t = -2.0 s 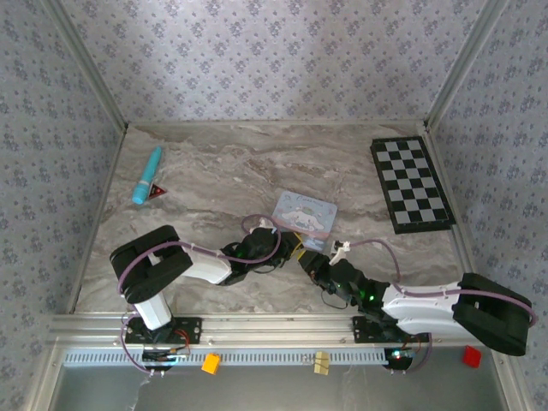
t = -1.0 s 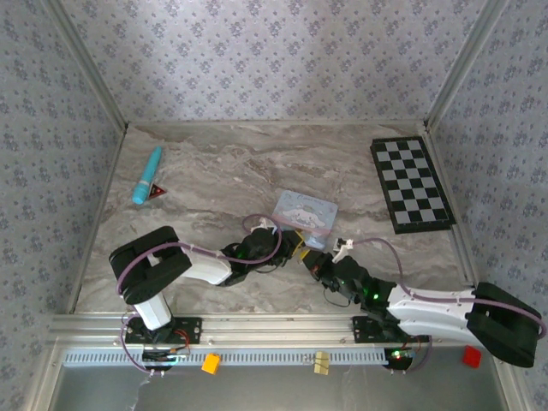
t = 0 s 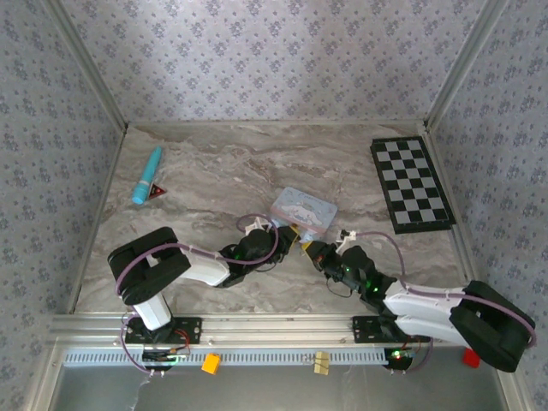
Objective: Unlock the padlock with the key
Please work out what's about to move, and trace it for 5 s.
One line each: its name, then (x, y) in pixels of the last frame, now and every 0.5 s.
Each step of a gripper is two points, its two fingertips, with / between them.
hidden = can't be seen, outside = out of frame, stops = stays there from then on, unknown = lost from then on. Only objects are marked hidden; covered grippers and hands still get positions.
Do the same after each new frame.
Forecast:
light blue cartoon tin box: (303, 215) (301, 213) (301, 212) (301, 212) (302, 212) (301, 216) (293, 222) stops
robot's left gripper: (297, 235)/(298, 232) (295, 230)/(296, 228) (293, 229)/(294, 227) (294, 226)/(295, 224) (298, 225)/(299, 223) (299, 236)/(300, 233) (280, 240)/(282, 238) stops
robot's right gripper: (305, 245)/(305, 245) (303, 240)/(303, 240) (301, 238)/(302, 238) (301, 234)/(301, 234) (302, 230)/(302, 230) (305, 228)/(310, 234) (293, 254)/(306, 246) (283, 266)/(292, 253) (277, 261)/(285, 250) (281, 254)/(286, 249) (280, 254)/(283, 250)

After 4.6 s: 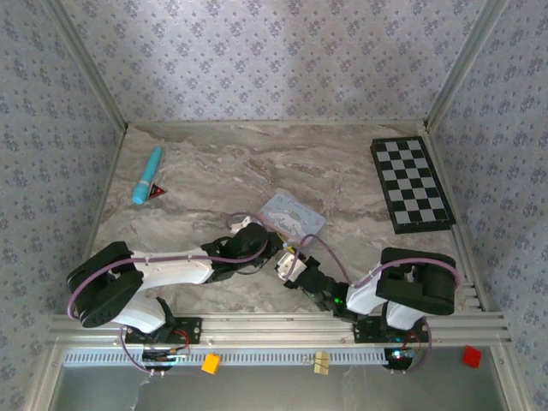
light blue cartoon tin box: (291, 223) (291, 223) (293, 218) (297, 218) (303, 213) (309, 210) (312, 205) (310, 204) (302, 206) stops
small black padlock: hidden hidden (286, 239) (290, 243) (306, 241) (316, 237) (322, 231) (325, 225) (327, 220) (323, 217) (325, 215)
robot's left gripper: (279, 243)/(281, 241) (279, 243)/(281, 241) (284, 237)/(286, 234) (280, 243)/(285, 237) (254, 240)/(271, 226) (266, 210)/(289, 202) (275, 220)/(295, 215) (282, 225)/(302, 221) (288, 230)/(307, 226) stops
robot's right gripper: (280, 254)/(285, 249) (281, 253)/(283, 251) (287, 247)/(287, 247) (288, 253)/(288, 253) (307, 252)/(307, 252) (316, 247)/(316, 247) (325, 240)/(325, 240) (325, 236)/(325, 236) (327, 227)/(327, 227) stops

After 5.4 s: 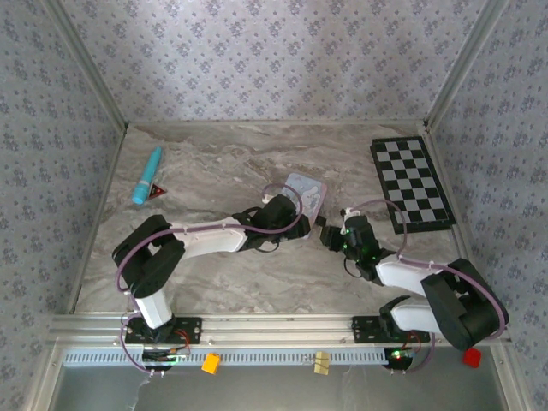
light blue cartoon tin box: (300, 205) (298, 205) (294, 205) (289, 203) (288, 202) (290, 200) (289, 200) (289, 200) (289, 200) (290, 199) (294, 199)
small black padlock: (320, 220) (320, 222) (313, 223) (305, 222) (303, 221) (308, 216) (307, 217) (307, 217) (307, 217) (308, 217) (312, 218)
small silver key: (318, 229) (317, 230) (309, 233) (302, 231) (299, 232) hidden hidden hidden hidden hidden hidden
robot's left gripper: (287, 230)/(305, 226) (283, 231)/(300, 226) (273, 231)/(290, 226) (269, 229)/(285, 223) (265, 229)/(281, 223) (256, 236)/(272, 230) (252, 211)/(274, 206) (251, 202)/(274, 200) (251, 203)/(274, 201) (251, 203)/(274, 200) (257, 203)/(278, 201)
robot's right gripper: (324, 230)/(332, 231) (331, 221)/(339, 225) (315, 213)/(322, 216) (306, 218)/(314, 220) (302, 218)/(309, 219) (308, 213)/(316, 214) (308, 219)/(319, 222) (305, 220)/(316, 222) (306, 218)/(313, 219) (305, 219)/(308, 220) (312, 219)/(315, 220)

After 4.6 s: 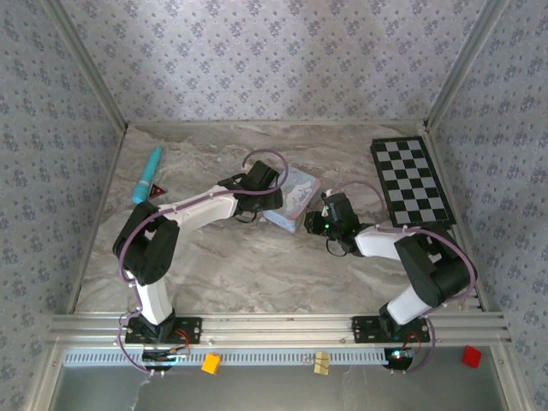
light blue cartoon tin box: (290, 199) (295, 199) (299, 202) (303, 202) (303, 201) (302, 200) (301, 200) (295, 202) stops
small black padlock: (308, 218) (313, 218) (318, 218) (322, 219) (324, 220) (325, 219) (325, 217) (347, 224) (347, 240) stops
robot's left gripper: (252, 202)/(275, 199) (257, 203)/(278, 200) (266, 194)/(288, 196) (272, 193)/(294, 196) (272, 194)/(294, 195) (272, 194)/(294, 195) (272, 194)/(293, 194) (256, 201)/(279, 202) (208, 210)/(239, 209) (172, 221)/(204, 215) (154, 209)/(186, 198)
robot's right gripper: (307, 219)/(309, 219) (312, 219)/(315, 220) (317, 223)/(320, 223) (320, 224)/(325, 224) (324, 226)/(329, 227) (324, 224)/(326, 225) (321, 214)/(323, 215) (346, 221)/(348, 222) (343, 241)/(345, 242) (342, 238)/(357, 245) (357, 202)/(387, 210)

